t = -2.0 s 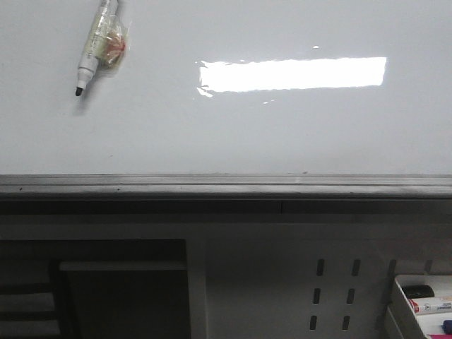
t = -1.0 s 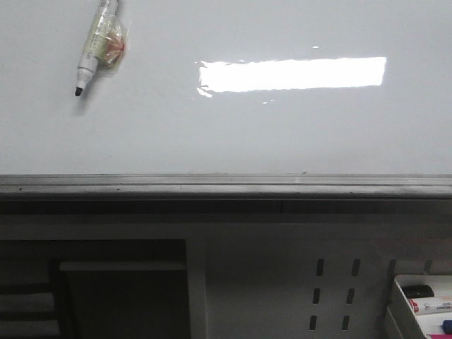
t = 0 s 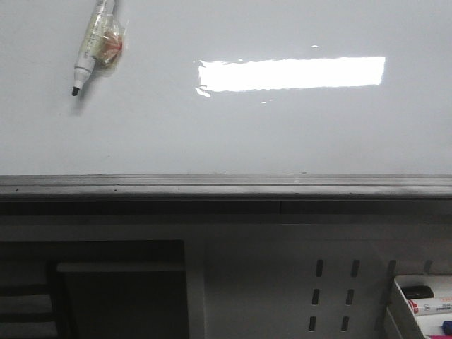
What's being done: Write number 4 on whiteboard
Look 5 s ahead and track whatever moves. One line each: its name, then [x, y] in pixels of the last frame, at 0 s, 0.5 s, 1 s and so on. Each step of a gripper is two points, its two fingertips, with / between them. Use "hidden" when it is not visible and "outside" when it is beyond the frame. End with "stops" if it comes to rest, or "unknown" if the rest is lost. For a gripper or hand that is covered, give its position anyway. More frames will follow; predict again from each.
white marker with taped red magnet: [96, 36] [99, 36] [99, 36] [99, 36] [99, 36] [98, 34] [98, 32] [96, 24] [156, 30] [216, 37] [212, 31]
left gripper: outside outside [56, 0]/[27, 7] [87, 26]/[54, 42] [103, 44]/[72, 61] [101, 45]/[77, 58] [99, 41]/[81, 50] [96, 35]/[86, 40] [149, 46]/[138, 49] [202, 58]/[191, 59] [200, 53]/[189, 55]

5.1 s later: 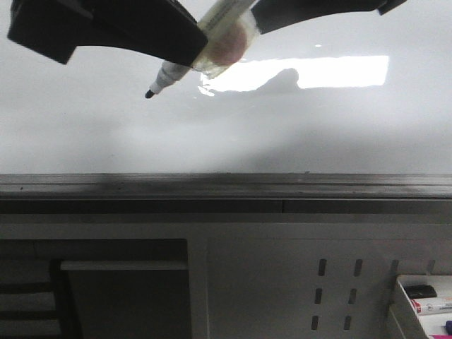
white marker with taped red magnet: [211, 30] [210, 35] [213, 17] hidden hidden hidden [300, 42] [269, 31] [265, 88] [266, 20] [260, 31]
left gripper: [199, 52]/[189, 54] [196, 53]/[186, 56] [163, 25]/[146, 22] outside outside outside outside outside outside outside [263, 47]/[230, 51]
right gripper: [244, 0]/[257, 23] [234, 4]/[252, 21] outside outside outside outside [315, 21]/[332, 28] [285, 17]/[301, 20] [277, 71]/[295, 76] [295, 0]/[312, 6] [291, 1]/[311, 14]

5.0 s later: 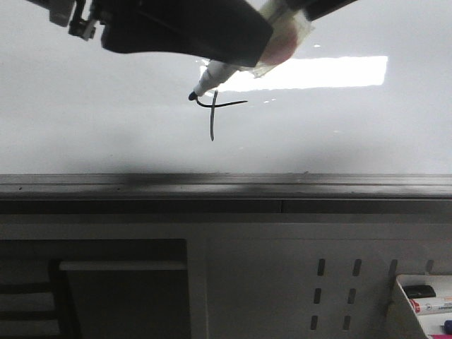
white marker with taped red magnet: [260, 31] [197, 28] [134, 25] [98, 30] [100, 48] [98, 66] stops
left gripper: [263, 47]/[230, 51] [202, 46]/[174, 48] [142, 44]/[119, 44] [111, 41]/[92, 51] [122, 37]/[107, 70] [123, 39]/[117, 73] outside outside outside outside outside

